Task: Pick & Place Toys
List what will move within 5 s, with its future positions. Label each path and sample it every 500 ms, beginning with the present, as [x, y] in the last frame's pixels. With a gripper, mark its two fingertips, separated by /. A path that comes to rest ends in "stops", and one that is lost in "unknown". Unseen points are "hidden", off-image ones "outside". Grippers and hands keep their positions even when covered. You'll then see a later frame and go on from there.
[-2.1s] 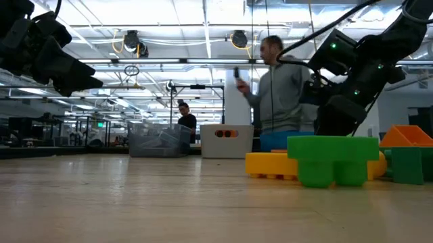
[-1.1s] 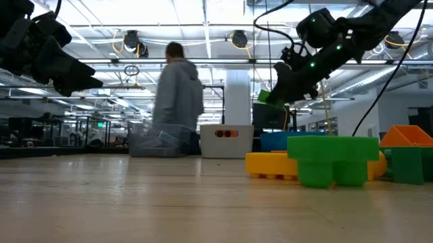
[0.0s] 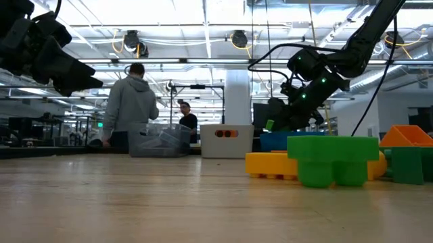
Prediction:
robot's right gripper: [274, 130]/[283, 132] [274, 133]/[283, 135] [274, 134]/[283, 135] [266, 118]/[278, 120] [257, 78]/[260, 88] [279, 114]/[272, 122] [287, 155]/[279, 156] [295, 142]/[287, 144] [316, 155]/[308, 156] [325, 160]/[318, 161] [310, 148]/[308, 149]

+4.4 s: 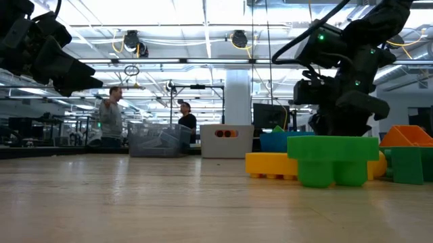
small orange block: hidden hidden [288, 113] [289, 118] [289, 127] [290, 133] hidden hidden hidden hidden hidden
robot's right gripper: [326, 160]/[318, 161] [316, 154]/[313, 155] [284, 113]/[287, 115] [279, 110]/[285, 111] [287, 132]/[293, 132] [284, 134]/[292, 135] [278, 121]/[288, 122] [282, 87]/[286, 94] [366, 82]/[364, 97] [391, 105]/[396, 116] [404, 128]/[409, 136]

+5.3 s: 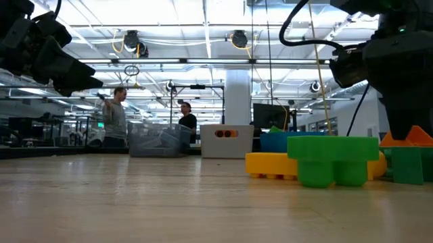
orange sloped block: [406, 140] [402, 137] [398, 133] [369, 114] [306, 95] [282, 114] [280, 123] [280, 127] [281, 131] stops
robot's right gripper: [401, 134]/[407, 140] [406, 134]/[410, 138] [398, 125]/[401, 128] [370, 95]/[374, 101] [305, 79]/[311, 84] [283, 104]/[290, 105] [283, 119]/[290, 120] [284, 122]/[291, 123] [276, 119]/[287, 120] [264, 91]/[274, 97] [271, 45]/[266, 65]

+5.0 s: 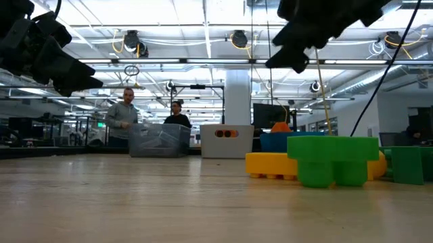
long dark green block: [414, 163] [414, 163] [414, 163] [407, 163] [401, 163] [391, 150] [368, 119] [345, 87] [306, 95] [302, 109] [303, 132]
robot's right gripper: [271, 45]/[266, 65] [375, 71]/[356, 94] outside/[409, 137] [429, 148]/[401, 153] [388, 162]/[373, 163] [385, 167]/[376, 167] [394, 137]/[386, 141] [345, 87]/[342, 94] [303, 97]/[306, 101] [300, 112]/[304, 113] [298, 135]/[302, 135]

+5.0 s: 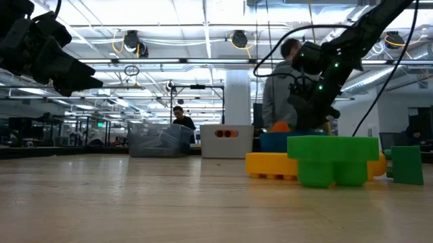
blue block: hidden hidden hidden hidden hidden hidden hidden [318, 134] [291, 106] [281, 106] [287, 120]
robot's right gripper: [298, 135]/[302, 135] [298, 140]/[303, 141] [292, 129]/[301, 130] [282, 93]/[285, 102] [315, 110]/[303, 122] [333, 157]/[321, 159] [325, 160]/[317, 161] [317, 151]/[314, 152] [280, 99]/[283, 103] [269, 101]/[274, 104] [282, 116]/[288, 117]

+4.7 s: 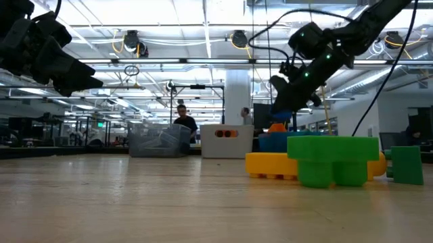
blue block: [281, 113] [290, 124] hidden hidden hidden hidden hidden hidden hidden hidden hidden
dark green block: [405, 165] [405, 165] [405, 165] [405, 165] [405, 165] [405, 165] [405, 165] [405, 165] [405, 165] [416, 165] [419, 166]
robot's right gripper: [273, 112]/[279, 114] [283, 121]/[290, 122] [279, 133]/[286, 133] [276, 130]/[286, 131] [273, 110]/[285, 112] [257, 64]/[258, 79] [367, 44]/[324, 71] outside/[376, 109] [424, 116]/[364, 121] outside/[384, 158] outside/[396, 160]

